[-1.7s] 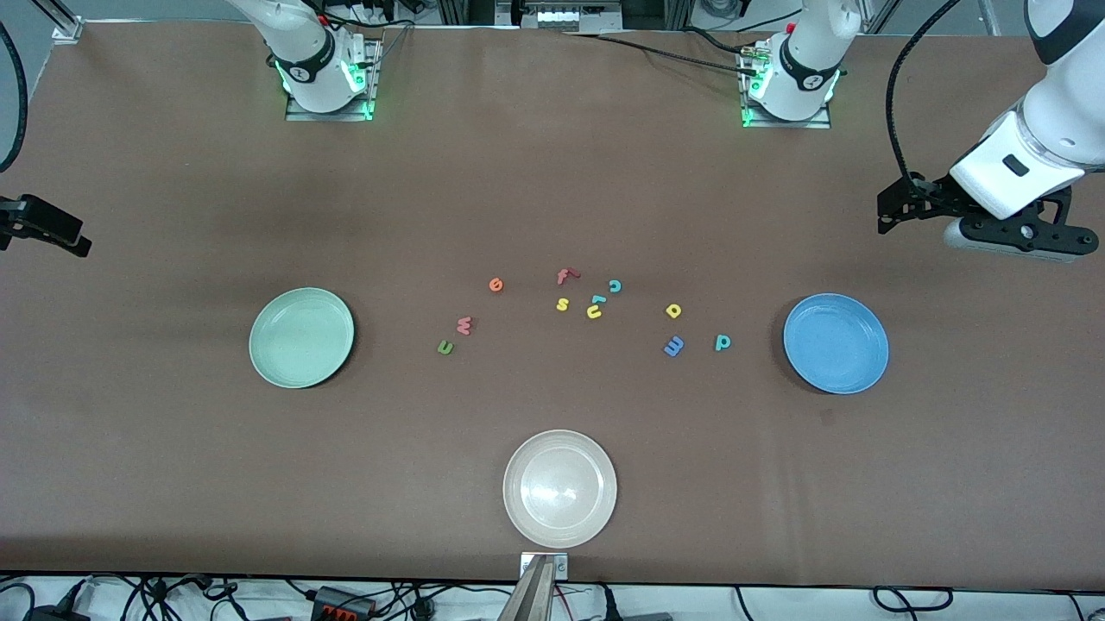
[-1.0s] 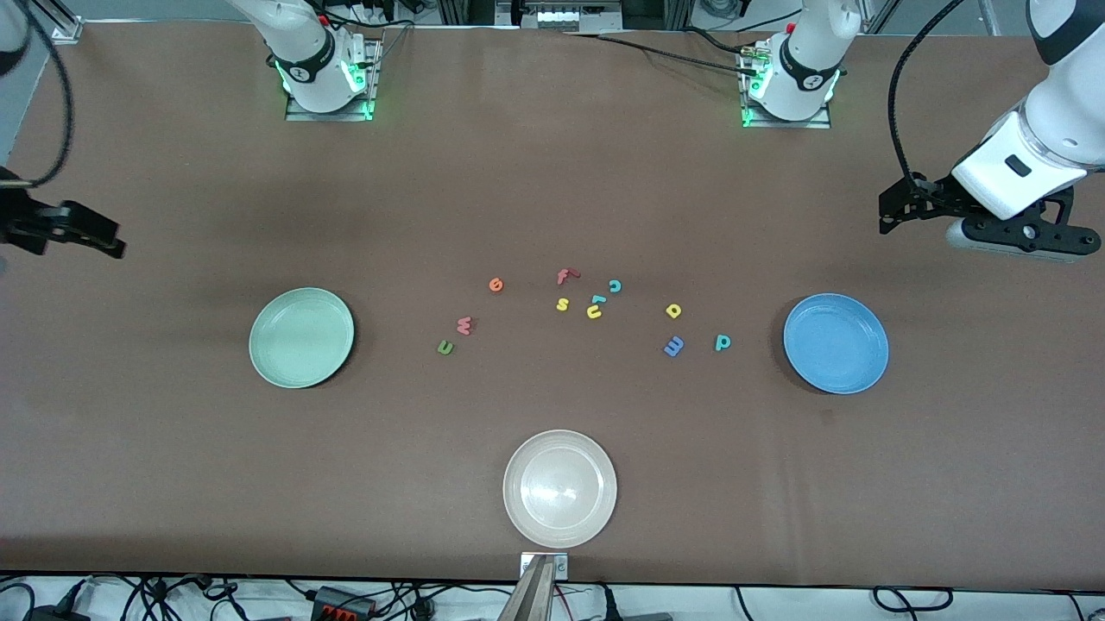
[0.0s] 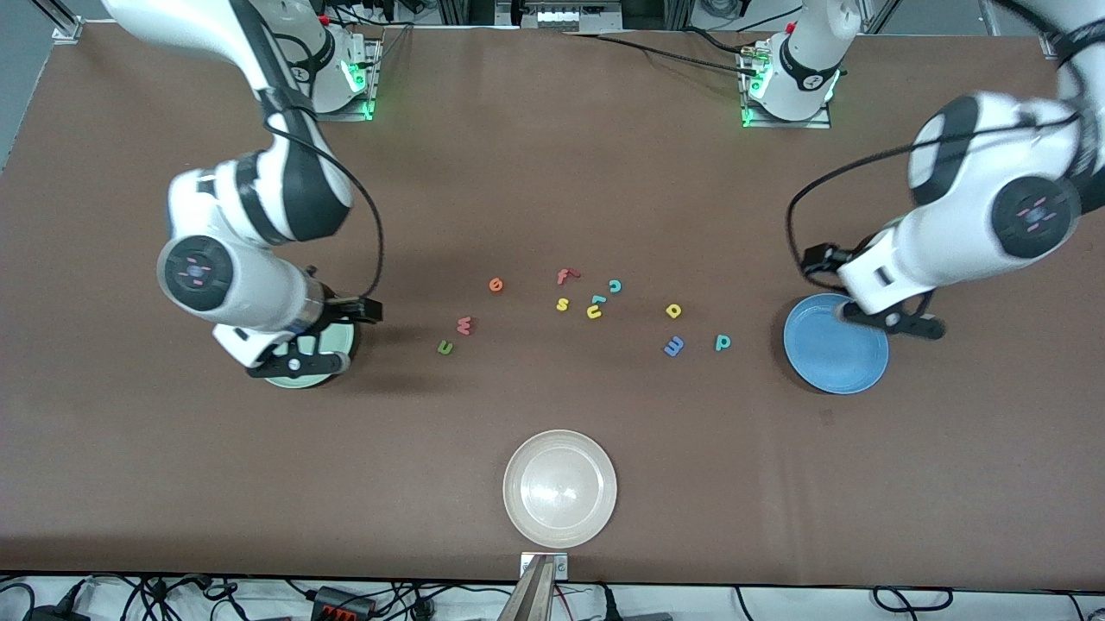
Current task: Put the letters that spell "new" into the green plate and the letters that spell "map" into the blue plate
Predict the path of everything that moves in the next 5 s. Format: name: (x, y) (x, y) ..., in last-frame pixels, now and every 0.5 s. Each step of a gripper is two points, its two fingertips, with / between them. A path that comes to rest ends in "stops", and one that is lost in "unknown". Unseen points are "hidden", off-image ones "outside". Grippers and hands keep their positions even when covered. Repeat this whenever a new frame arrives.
blue letter m: (673, 345) hidden hidden hidden hidden hidden hidden hidden hidden (801, 340) (801, 340)
robot's left gripper: (812, 269)/(869, 280) (718, 338)/(767, 355) (650, 337)/(690, 361) (654, 332)/(681, 352) (665, 340)/(676, 348) (739, 332)/(752, 339) (811, 338)/(824, 342) (807, 332)/(838, 341) (743, 325)/(789, 335) (701, 333)/(739, 337) (713, 338)/(739, 340)
robot's right gripper: (316, 320)/(370, 317) (373, 333)/(414, 343) (410, 338)/(443, 349) (420, 343)/(449, 353) (423, 344)/(449, 354) (432, 342)/(454, 350) (437, 344)/(449, 349) (400, 346)/(413, 350) (308, 331)/(322, 333) (293, 335)/(312, 337) (320, 334)/(368, 339)

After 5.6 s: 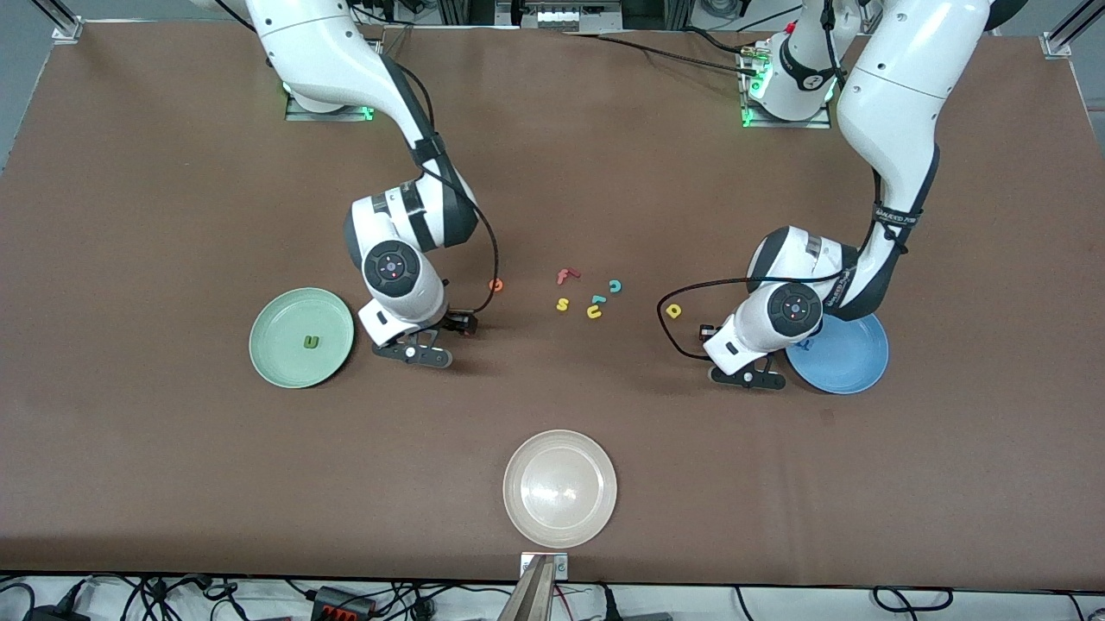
robot's left gripper: (716, 342)/(729, 343) (733, 341)/(747, 343) (822, 344)/(836, 347) (813, 324)/(839, 329) (762, 321)/(806, 335) (687, 311)/(733, 311) (657, 319)/(695, 302) (657, 313)/(677, 303) (663, 313)/(675, 307) (739, 326)/(753, 323) (835, 339)/(849, 341)
robot's right gripper: (417, 319)/(462, 328) (439, 325)/(473, 333) (446, 328)/(470, 334) (452, 326)/(476, 332) (457, 325)/(469, 328) (366, 334)/(379, 336) (304, 332)/(317, 332) (314, 338)/(330, 338) (324, 328)/(372, 328) (419, 298)/(466, 296) (459, 287)/(499, 291)

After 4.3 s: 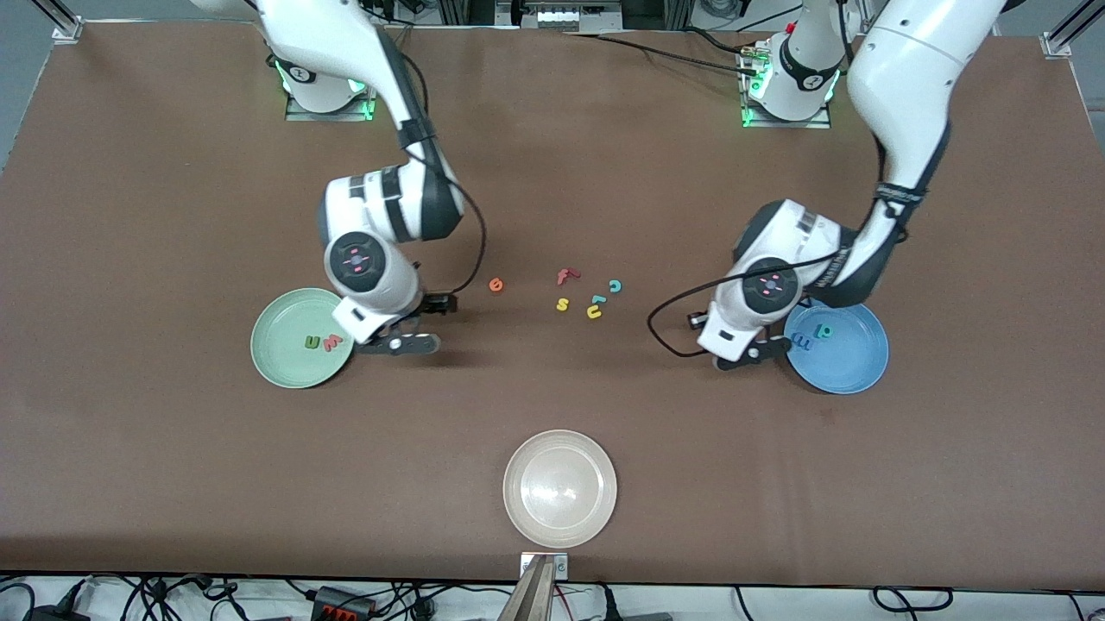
robot's left gripper: (710, 319)/(724, 315) (814, 337)/(829, 338) (845, 346)/(859, 349) (831, 345)/(871, 352) (840, 332)/(893, 344) (865, 296)/(928, 309) (902, 267)/(971, 276) (915, 258)/(985, 262) (914, 232)/(984, 236) stops
robot's right gripper: (393, 308)/(441, 308) (454, 288)/(498, 290) (473, 281)/(506, 286) (479, 281)/(509, 286) (481, 281)/(507, 286) (488, 283)/(504, 286) (475, 296)/(488, 299) (348, 331)/(362, 333) (285, 329)/(299, 329) (276, 330)/(290, 329) (259, 336)/(302, 334)

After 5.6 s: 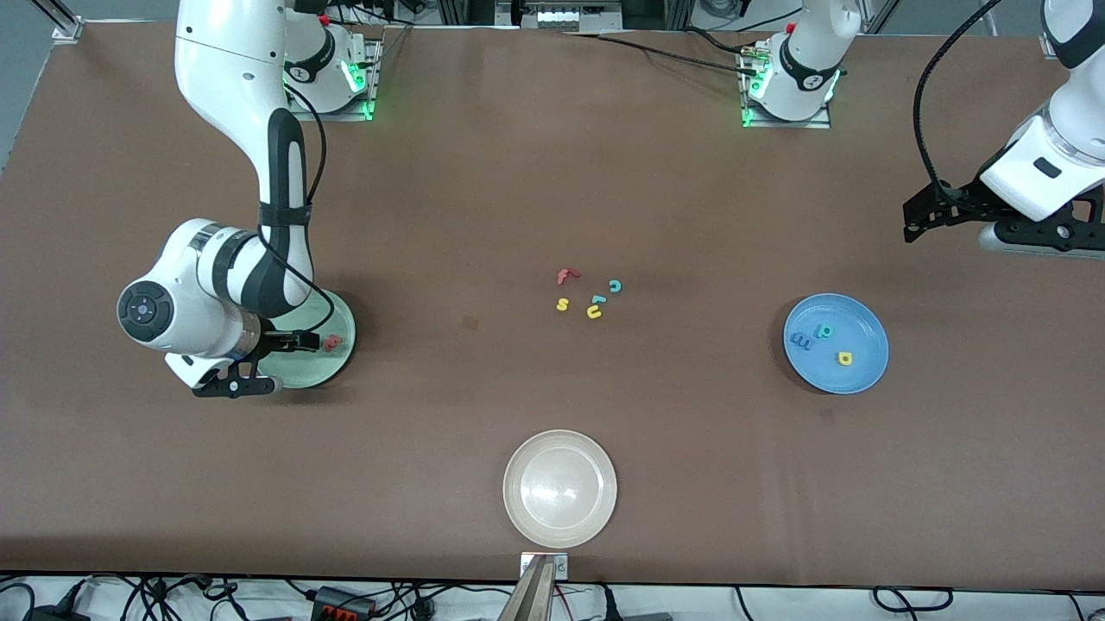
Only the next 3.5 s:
robot's right gripper: (264, 345)/(311, 344) (273, 344)/(321, 346) (172, 300)/(228, 304) (26, 248)/(96, 256) outside/(54, 212) outside/(71, 220) outside/(71, 210) (19, 194)/(91, 199)

